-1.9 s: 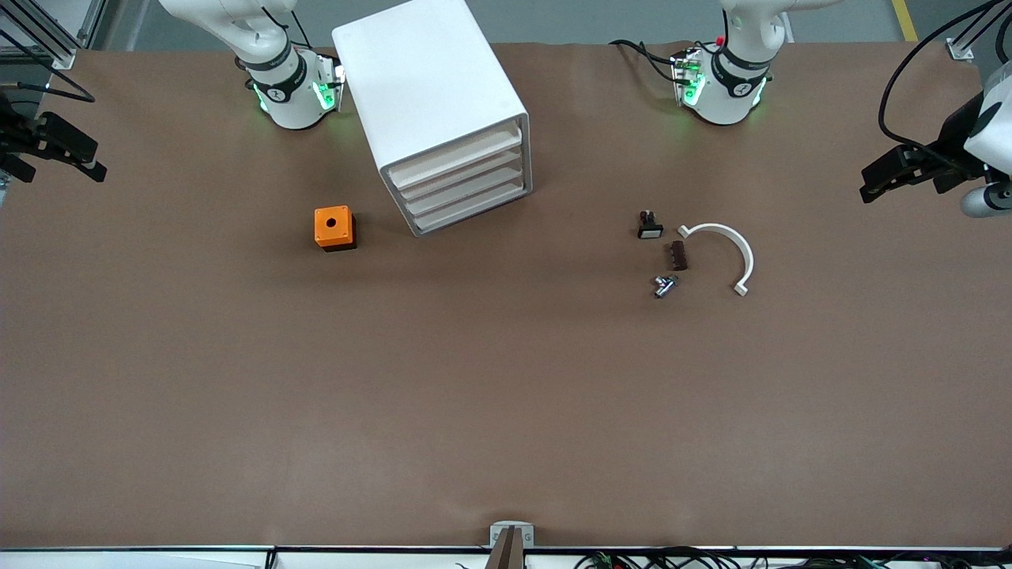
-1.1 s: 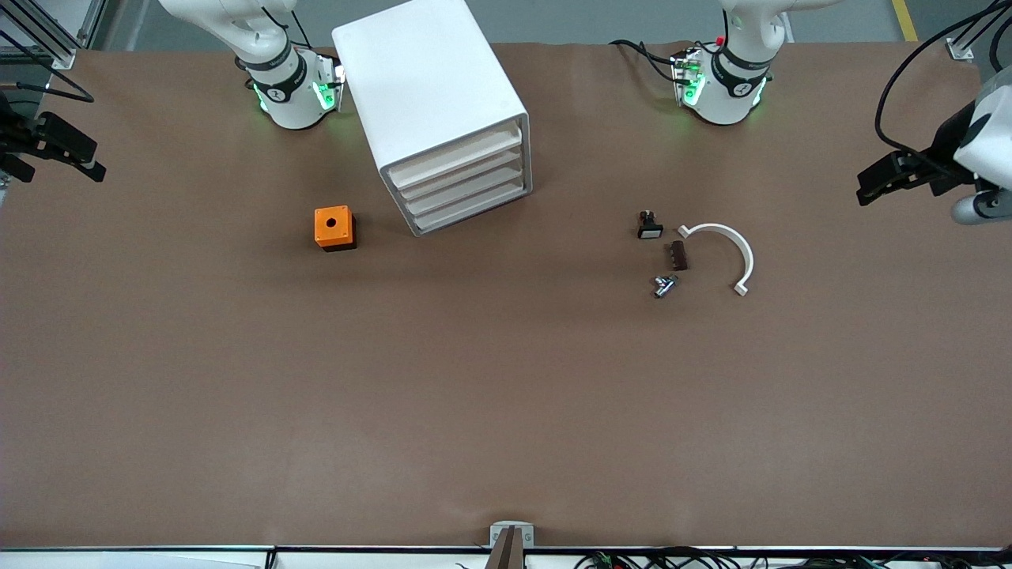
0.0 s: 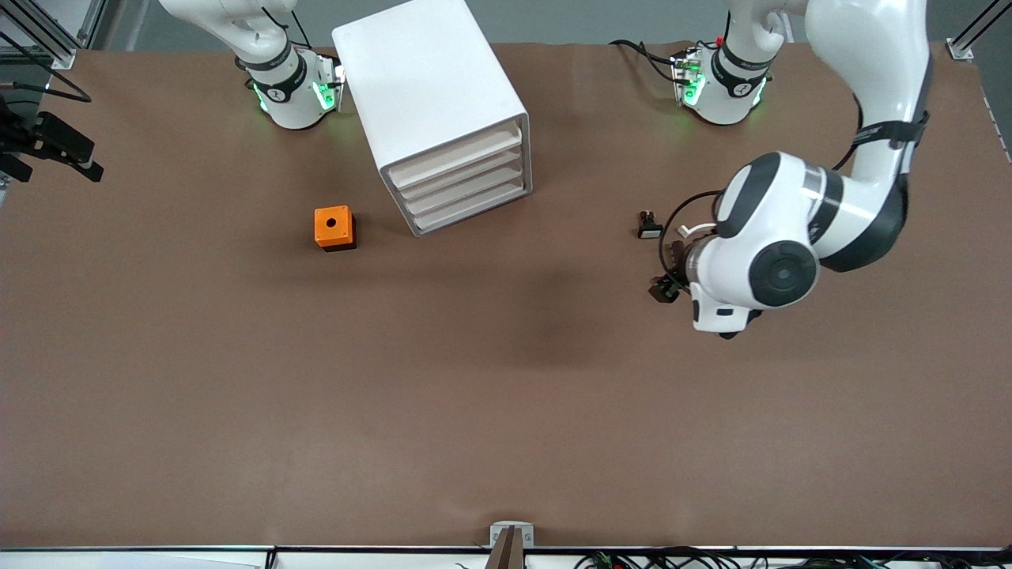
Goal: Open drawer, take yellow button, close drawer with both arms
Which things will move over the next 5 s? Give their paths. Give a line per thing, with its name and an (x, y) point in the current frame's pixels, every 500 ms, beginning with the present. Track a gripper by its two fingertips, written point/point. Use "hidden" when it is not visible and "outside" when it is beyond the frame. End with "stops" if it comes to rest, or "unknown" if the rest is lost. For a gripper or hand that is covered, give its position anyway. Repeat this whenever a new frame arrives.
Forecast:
white cabinet drawer: (435, 103) (435, 103) (435, 103) (435, 103) (435, 103) (441, 116) (452, 140) (463, 164) (465, 171) stops
robot's left gripper: (657, 280)/(692, 245) (606, 272)/(619, 227) (556, 238)/(561, 199) (517, 213)/(514, 187) (489, 181)/(484, 162) (472, 158)/(468, 142) (471, 154)/(470, 150) (498, 196)/(497, 193) (514, 229)/(511, 210) (560, 267)/(554, 231) (605, 289)/(606, 244)
robot's right gripper: (31, 176)/(98, 176) (31, 177)/(98, 177) (84, 243)/(142, 244) (100, 241)/(157, 252) (176, 226)/(228, 250) (227, 217)/(277, 245) (290, 200)/(336, 231) (347, 190)/(390, 223) (428, 182)/(467, 214) (447, 166)/(484, 198) (467, 161)/(501, 193)

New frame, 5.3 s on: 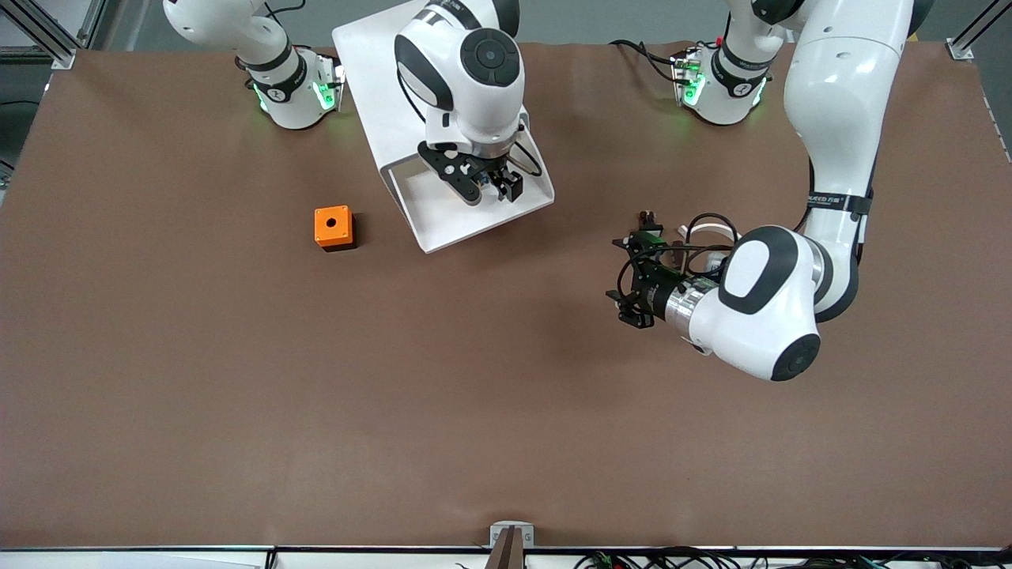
yellow push button: (471, 179) (471, 179) (471, 179) (471, 192) (371, 278) (286, 338) (212, 387) (180, 397) (189, 397) (198, 398) (199, 394)
white cabinet drawer: (466, 175) (466, 175) (466, 175) (466, 175) (466, 175) (460, 164) (451, 146) (435, 103) stops
robot's left gripper: (609, 290)/(615, 243) (609, 281)/(622, 232) (595, 271)/(616, 226) (573, 275)/(608, 241) (524, 281)/(565, 256) (483, 246)/(527, 231) (459, 214)/(503, 201) (444, 182)/(485, 168) (444, 182)/(485, 166) (512, 264)/(552, 238) (626, 299)/(666, 264)
robot's right gripper: (468, 163)/(501, 195) (468, 165)/(501, 196) (476, 173)/(495, 191) (476, 188)/(492, 203) (381, 260)/(401, 272) (260, 333)/(281, 340) (211, 369)/(232, 372) (176, 381)/(197, 382) (189, 386)/(209, 386) (172, 381)/(215, 382) (124, 343)/(175, 345)

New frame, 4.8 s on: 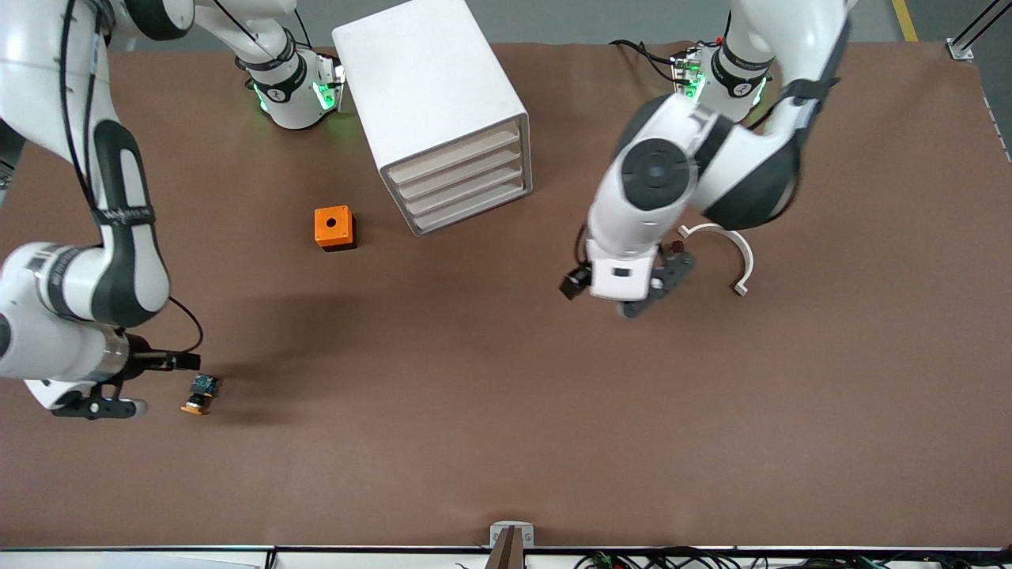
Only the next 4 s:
robot's left gripper: (575, 289)/(614, 257) (699, 297)/(741, 261) (779, 277)/(830, 248) (818, 222)/(881, 210) (838, 176)/(905, 168) (828, 159)/(893, 152) (829, 155)/(895, 151) (844, 164)/(911, 160) (852, 184)/(920, 180)
robot's right gripper: (147, 364)/(194, 365) (106, 318)/(159, 319) (68, 274)/(125, 276) (52, 272)/(112, 273) (24, 243)/(85, 246) (7, 201)/(70, 204) (23, 198)/(89, 196) (28, 183)/(94, 181) (22, 181)/(87, 181)

